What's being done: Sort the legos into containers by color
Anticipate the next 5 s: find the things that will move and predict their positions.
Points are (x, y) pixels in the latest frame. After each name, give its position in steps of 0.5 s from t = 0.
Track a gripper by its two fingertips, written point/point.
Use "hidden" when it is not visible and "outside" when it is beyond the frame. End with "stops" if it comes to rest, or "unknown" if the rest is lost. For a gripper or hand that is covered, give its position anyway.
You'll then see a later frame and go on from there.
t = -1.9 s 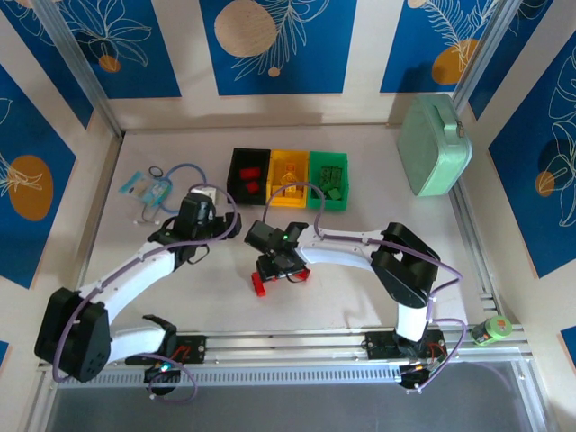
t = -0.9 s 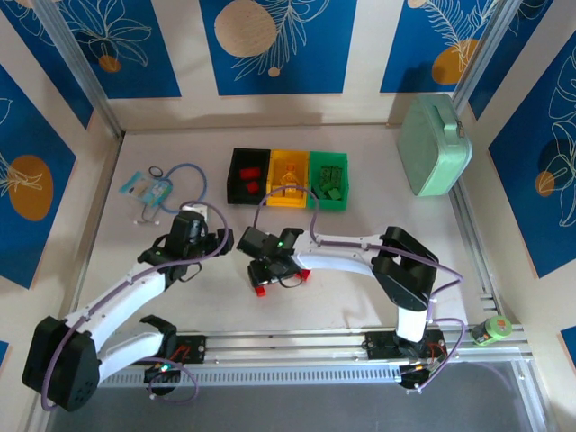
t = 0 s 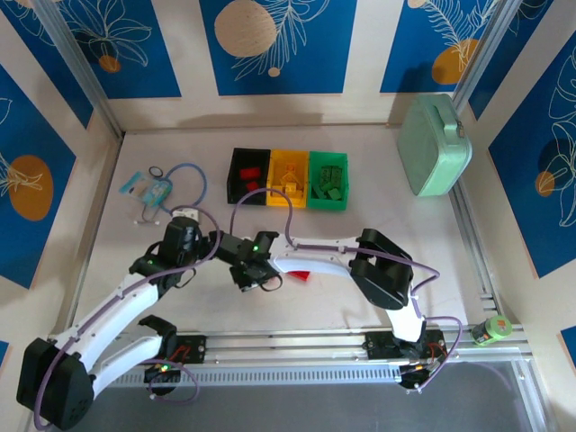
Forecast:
short red lego brick: hidden (267, 272) (267, 272) (267, 272) (267, 272) hidden hidden hidden (242, 185) (246, 179) (247, 178)
robot's left gripper: (191, 239)/(217, 236) (187, 242)/(213, 239) (186, 248)/(211, 245) (202, 253)/(229, 253) (240, 256)/(268, 263) (256, 262)/(279, 268) (260, 264)/(272, 267) (234, 216)/(246, 216) (233, 175)/(248, 174) (230, 189)/(256, 188) (262, 232)/(285, 238)
robot's right gripper: (248, 280)/(254, 278) (233, 211)/(239, 209) (243, 176)/(249, 175) (249, 170)/(269, 167) (287, 182)/(311, 182) (313, 206)/(336, 209) (320, 209)/(341, 214) (320, 218)/(340, 222) (315, 229)/(336, 232) (309, 235)/(331, 236) (309, 237)/(332, 238)

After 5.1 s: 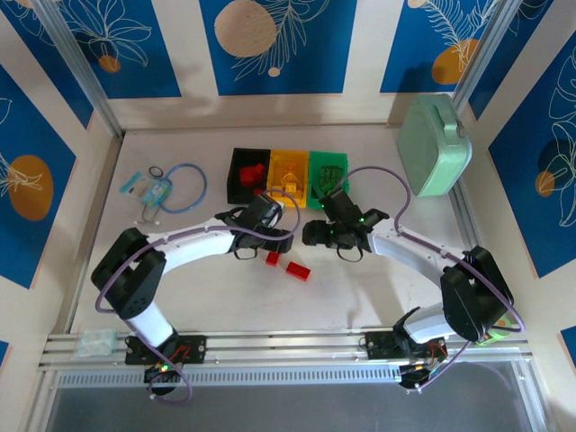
long red lego brick: (274, 255) (274, 255) hidden hidden hidden (242, 180) (242, 180) (242, 180) (242, 180) hidden (239, 179)
long red lego brick: (298, 271) (298, 271) (298, 271) (298, 271) (298, 271) (298, 271) (296, 270) (293, 269) (273, 234) (253, 192) (251, 183)
robot's left gripper: (264, 235)/(286, 241) (269, 249)/(286, 254) (267, 246)/(276, 248) (242, 188)/(251, 187) (237, 167)/(256, 166) (222, 181)/(244, 179) (207, 210)/(230, 207) (204, 227)/(226, 223) (197, 237)/(218, 233) (193, 250)/(213, 244) (190, 253)/(210, 247)
robot's right gripper: (310, 237)/(332, 238) (310, 237)/(333, 239) (314, 238)/(336, 240) (314, 239)/(336, 241) (315, 242)/(337, 243) (306, 249)/(330, 248) (288, 274)/(310, 264) (293, 271)/(301, 267) (266, 231)/(274, 228) (249, 186)/(257, 184) (244, 181)/(262, 176)

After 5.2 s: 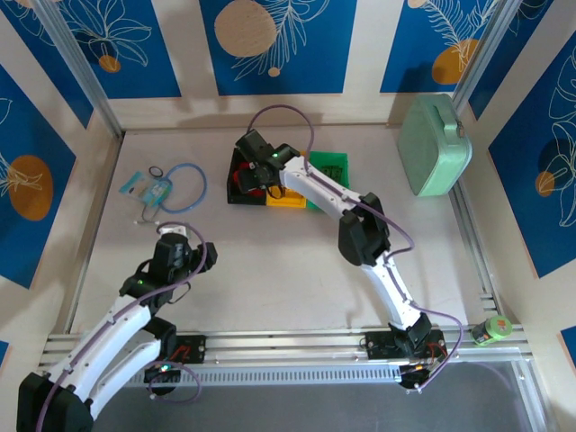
robot's left gripper: (189, 253)/(209, 248) (177, 242)/(204, 237) (161, 227)/(194, 222) (151, 223)/(187, 219) (140, 236)/(175, 227) (131, 243)/(166, 230) (137, 236)/(172, 225) (138, 231)/(172, 221) (141, 228)/(174, 218) (164, 214)/(196, 213) (171, 204)/(203, 207)
robot's right gripper: (248, 184)/(268, 178) (298, 176)/(320, 173) (350, 210)/(382, 206) (380, 224)/(415, 228) (383, 232)/(417, 237) (395, 230)/(427, 240) (394, 222)/(425, 233) (389, 217)/(420, 226) (366, 204)/(398, 204) (365, 205)/(397, 204) (374, 196)/(404, 199)

